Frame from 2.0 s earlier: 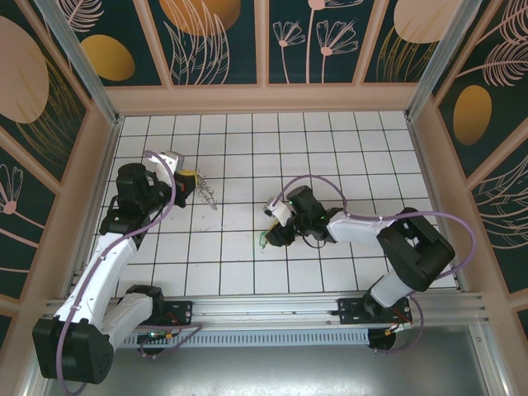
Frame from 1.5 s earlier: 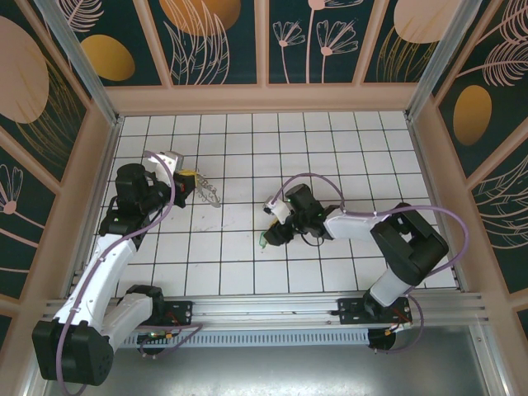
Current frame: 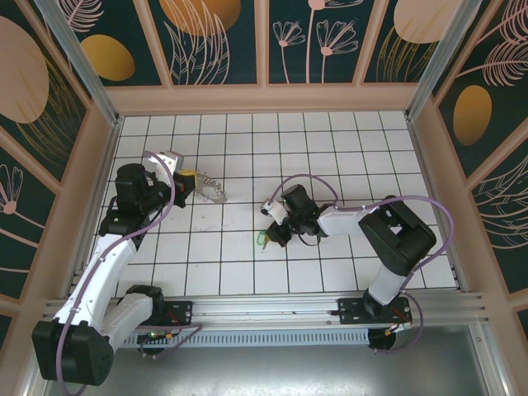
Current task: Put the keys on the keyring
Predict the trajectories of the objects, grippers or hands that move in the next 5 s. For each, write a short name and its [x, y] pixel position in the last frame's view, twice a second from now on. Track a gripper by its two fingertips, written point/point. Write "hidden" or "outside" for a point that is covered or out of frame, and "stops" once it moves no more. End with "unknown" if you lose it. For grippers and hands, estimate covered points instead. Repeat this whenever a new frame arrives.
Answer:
large metal keyring with small rings: [209, 188] [209, 188] [209, 187] [210, 187] [210, 187] [209, 187] [219, 198] [232, 213] [243, 218] [246, 210] [245, 213]
key with green tag: [262, 241] [265, 237] [268, 233] [268, 237] [264, 236] [262, 230] [263, 221] [266, 212] [262, 204] [249, 200] [249, 202]
robot's left gripper: [195, 174]/[195, 174] [195, 174]/[195, 174] [195, 174]/[195, 174] [195, 174]/[195, 174] [195, 173]/[195, 173] [195, 173]/[195, 173] [206, 177]/[206, 177] [226, 192]/[226, 192] [236, 200]/[236, 200] [241, 198]/[241, 198] [242, 196]/[242, 196]
robot's right gripper: [267, 234]/[267, 234] [267, 232]/[267, 232] [272, 231]/[272, 231] [273, 231]/[273, 231] [269, 230]/[269, 230] [267, 227]/[267, 227] [267, 216]/[267, 216] [270, 207]/[270, 207] [265, 198]/[265, 198] [252, 200]/[252, 200] [251, 203]/[251, 203]

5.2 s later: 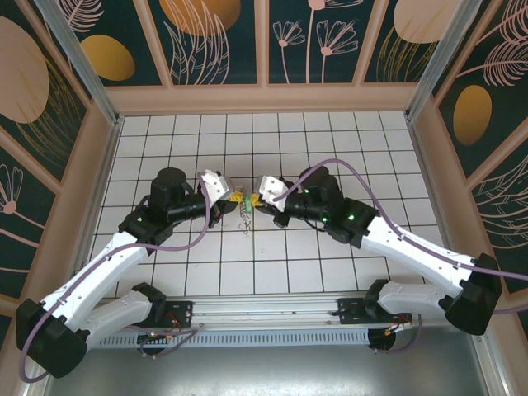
key with green tag: [248, 202] [252, 200] [252, 197] [252, 214] [256, 208] [262, 202] [261, 201] [258, 201] stops
robot's right gripper: [252, 199]/[252, 199] [257, 195]/[257, 195] [255, 199]/[255, 199] [256, 211]/[256, 211] [257, 206]/[257, 206] [264, 199]/[264, 199] [266, 198]/[266, 198] [259, 202]/[259, 202] stops

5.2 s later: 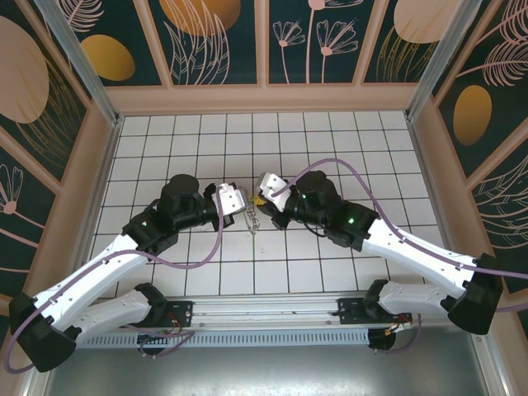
large metal keyring with small rings: [249, 212] [250, 212] [250, 211] [251, 211] [252, 212] [255, 217] [248, 215] [232, 214] [220, 204] [216, 201] [212, 199]
key with green tag: [253, 200] [252, 198] [252, 197] [253, 196] [256, 204] [261, 245] [256, 266] [256, 266] [256, 266] hidden hidden
robot's left gripper: [249, 199]/[249, 199] [248, 198]/[248, 198] [247, 198]/[247, 198] [247, 197]/[247, 197] [247, 198]/[247, 198] [248, 200]/[248, 200] [241, 205]/[241, 205] [224, 195]/[224, 195] [208, 187]/[208, 187] [206, 186]/[206, 186] [204, 186]/[204, 186]
robot's right gripper: [256, 199]/[256, 199] [255, 197]/[255, 197] [255, 196]/[255, 196] [256, 195]/[256, 195] [258, 192]/[258, 192] [262, 189]/[262, 189] [269, 205]/[280, 195] [267, 257]/[275, 243] [258, 272]/[262, 256] [250, 273]/[252, 261] [252, 275]/[253, 263]

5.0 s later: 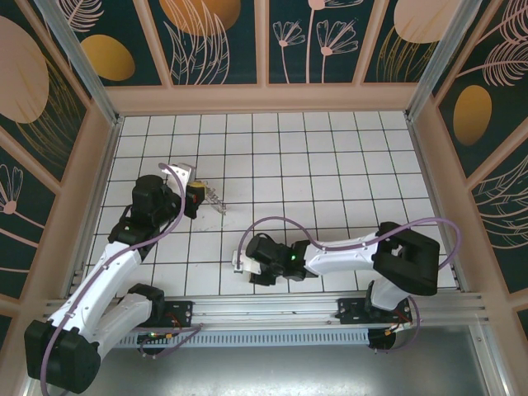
large metal keyring with small rings: [212, 199] [211, 200] [213, 199] [215, 199] [215, 198] [216, 198] [217, 199] [221, 195] [229, 197] [236, 204] [240, 208]
key with green tag: hidden hidden hidden hidden hidden hidden [255, 262] [263, 234] [263, 211] [252, 204] [246, 194]
robot's left gripper: [204, 186]/[204, 186] [203, 187]/[203, 187] [203, 187]/[203, 187] [203, 187]/[203, 187] [204, 187]/[204, 187] [204, 187]/[204, 187] [203, 187]/[203, 187] [206, 185]/[206, 185] [220, 188]/[220, 188] [229, 191]/[229, 191] [231, 192]/[231, 192]
robot's right gripper: [252, 275]/[253, 263] [252, 273]/[253, 266] [252, 271]/[252, 268] [252, 270]/[253, 267] [252, 268]/[253, 265] [252, 267]/[253, 265] [255, 264]/[255, 264] [263, 223]/[263, 223] [270, 198]/[270, 198] [254, 195]/[254, 195] [248, 189]/[248, 189]

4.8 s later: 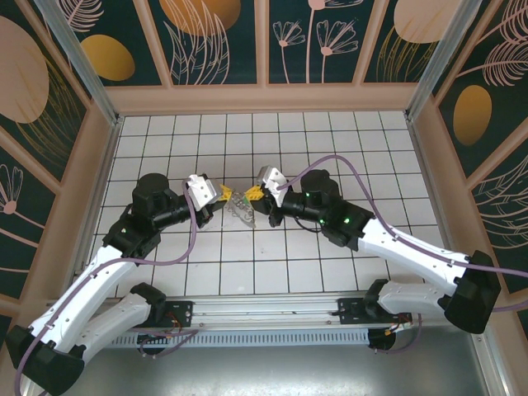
key with green tag: [246, 199] [243, 190] [240, 194] [238, 197] [238, 197] [237, 195] [236, 193] [235, 190] [235, 187] [241, 195] [246, 203]
robot's left gripper: [230, 192]/[230, 192] [231, 193]/[231, 193] [232, 195]/[232, 195] [231, 195]/[231, 195] [231, 195]/[231, 195] [230, 194]/[230, 194] [230, 193]/[230, 193] [230, 193]/[230, 193] [229, 192]/[229, 192] [230, 195]/[230, 195] [236, 204]/[236, 204]
robot's right gripper: [247, 195]/[247, 195] [247, 184]/[247, 184] [242, 191]/[242, 191] [240, 195]/[240, 195] [240, 195]/[240, 195] [238, 193]/[238, 193] [237, 192]/[237, 192] [237, 191]/[237, 191] [236, 184]/[236, 184] [243, 192]/[243, 192] [254, 207]/[254, 207]

